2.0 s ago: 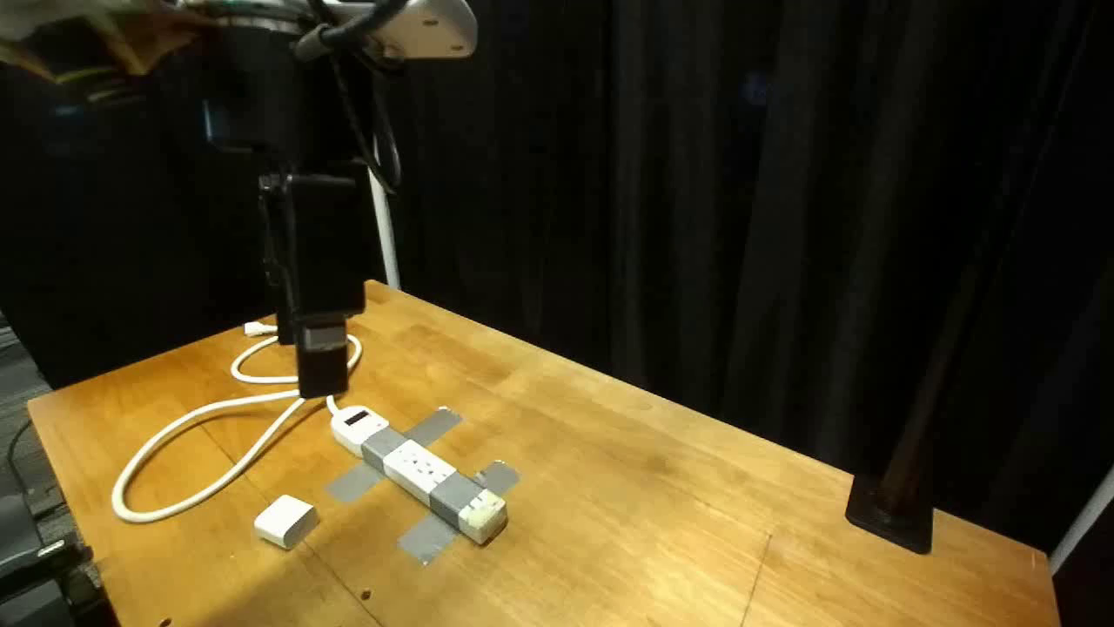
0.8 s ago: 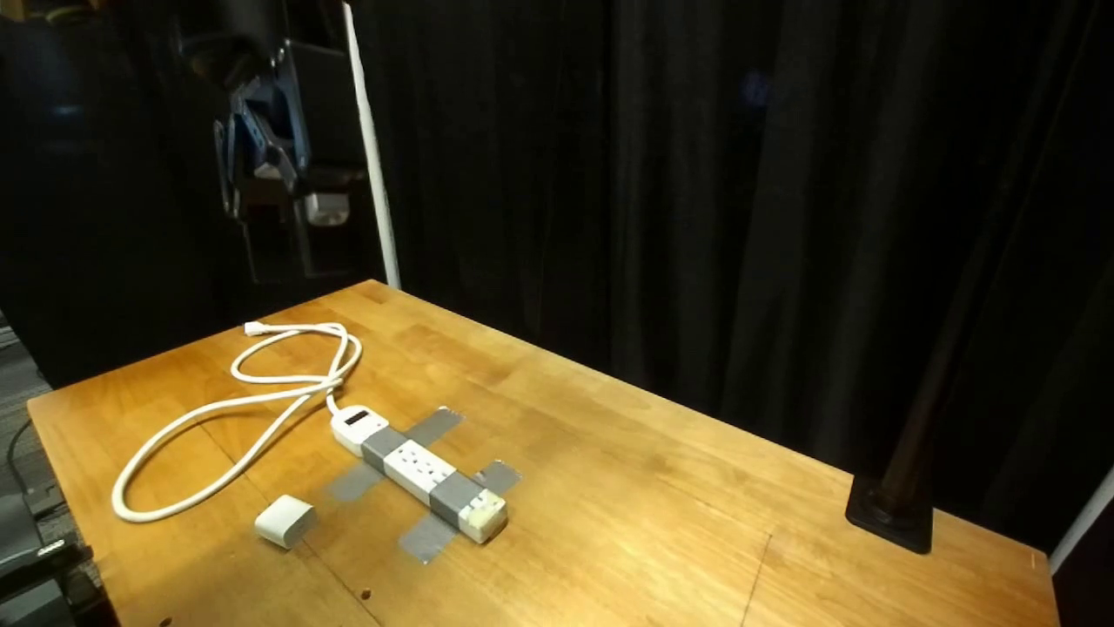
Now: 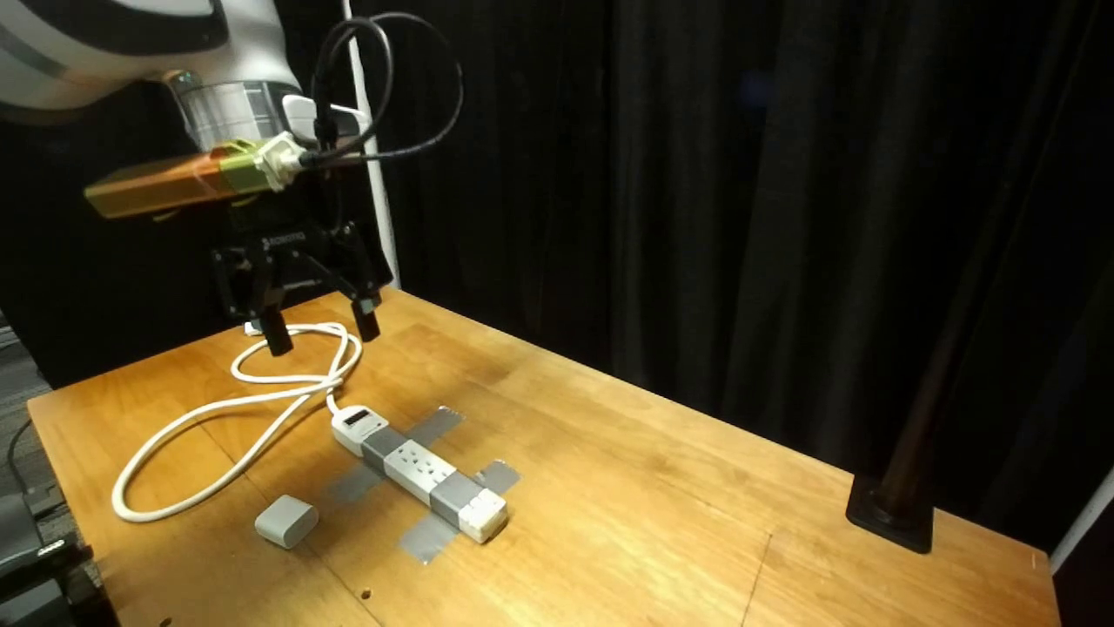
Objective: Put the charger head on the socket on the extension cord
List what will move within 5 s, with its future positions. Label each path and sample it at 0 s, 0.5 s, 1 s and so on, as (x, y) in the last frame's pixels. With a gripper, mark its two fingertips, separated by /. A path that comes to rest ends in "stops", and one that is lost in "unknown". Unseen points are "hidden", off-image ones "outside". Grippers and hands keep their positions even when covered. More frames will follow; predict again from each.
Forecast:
white charger head: (285, 522) (285, 522) (285, 522) (285, 522) (287, 522) (293, 518) (299, 515) (301, 514) (306, 512) (355, 490) (448, 446)
gripper: (372, 339)/(290, 353) (350, 410)/(257, 423) (327, 459)/(229, 484) (355, 454)/(276, 498) (344, 476)/(268, 524) (328, 491)/(261, 535) (320, 503)/(282, 529) (344, 491)/(270, 541) (338, 510)/(298, 538) (369, 516)/(330, 541) (490, 460)/(450, 490)

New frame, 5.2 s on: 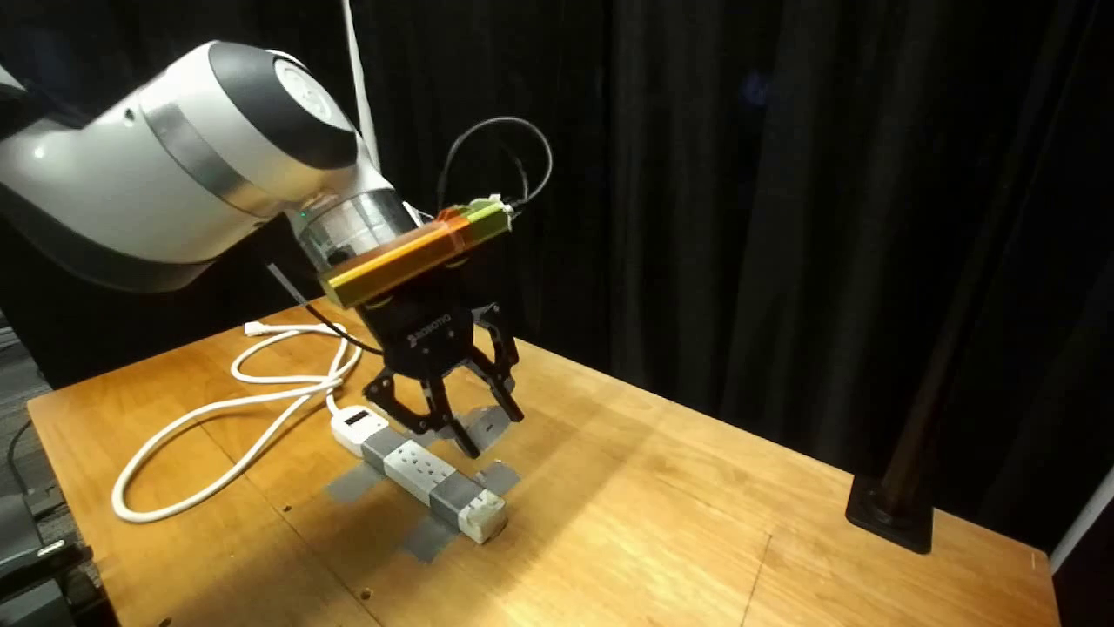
white charger head: (486, 428) (473, 365) (460, 301) (432, 288) (432, 305) (435, 350) (431, 391) (412, 413) (403, 425) (403, 435) (407, 441)
gripper: (517, 418)/(480, 450) (511, 329)/(483, 364) (475, 266)/(457, 302) (437, 250)/(424, 286) (439, 264)/(422, 299) (460, 318)/(439, 347) (449, 361)/(426, 388) (430, 382)/(406, 409) (420, 395)/(395, 423) (421, 405)/(397, 433) (424, 410)/(400, 439)

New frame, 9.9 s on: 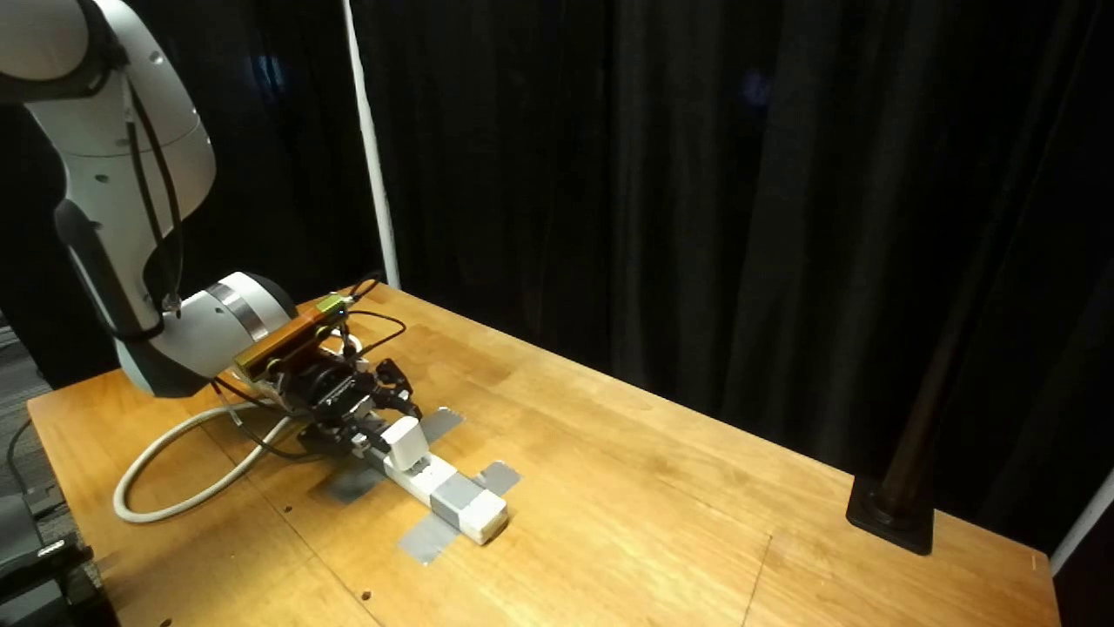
white charger head: (406, 442) (411, 448) (411, 448) (412, 447) (432, 438) (454, 418) (449, 395) (444, 373) (433, 375) (415, 398) (397, 422)
gripper: (418, 413)/(390, 442) (424, 417)/(396, 446) (423, 416)/(396, 446) (419, 415)/(392, 445) (440, 409)/(418, 439) (467, 386)/(449, 416) (476, 337)/(461, 365) (465, 330)/(448, 354) (445, 340)/(423, 361) (424, 384)/(398, 406) (415, 395)/(388, 419)

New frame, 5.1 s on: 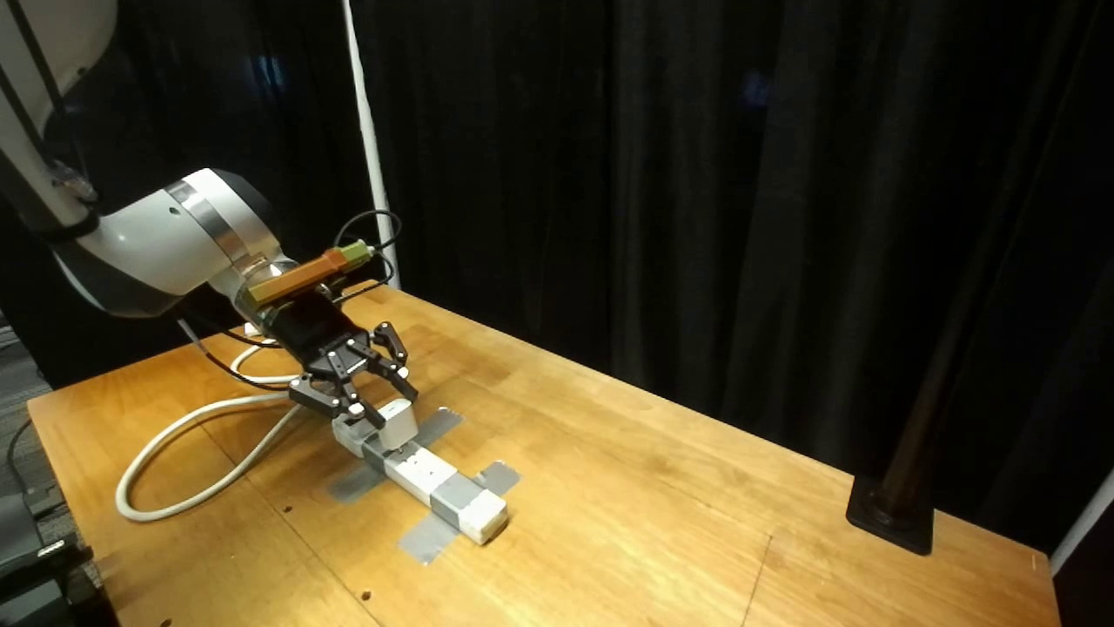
gripper: (415, 396)/(387, 420) (412, 401)/(383, 426) (415, 402)/(386, 427) (419, 403)/(390, 428) (420, 403)/(391, 428) (418, 407)/(389, 432) (417, 410)/(388, 436) (424, 396)/(377, 440) (442, 318)/(394, 374) (438, 313)/(393, 365) (401, 357)/(345, 401)

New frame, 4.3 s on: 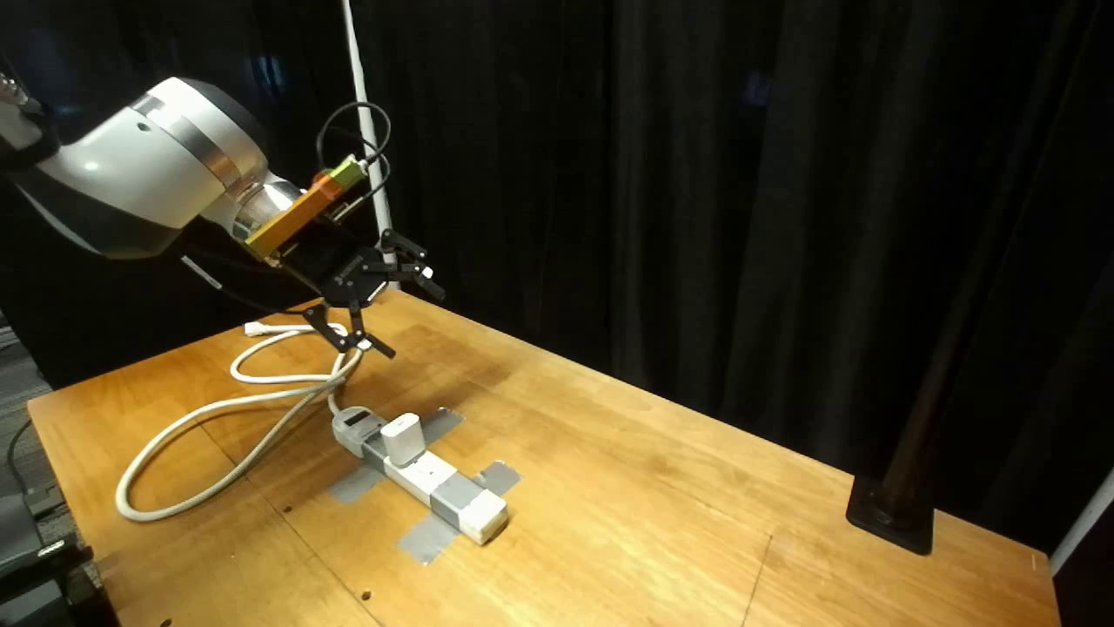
gripper: (442, 296)/(398, 351) (423, 339)/(372, 387) (366, 355)/(305, 392) (356, 339)/(295, 373) (329, 370)/(302, 388) (323, 402)/(322, 403) (356, 399)/(352, 403) (375, 400)/(372, 404) (387, 409)/(384, 413) (393, 421)/(391, 426) (395, 422)/(392, 427)

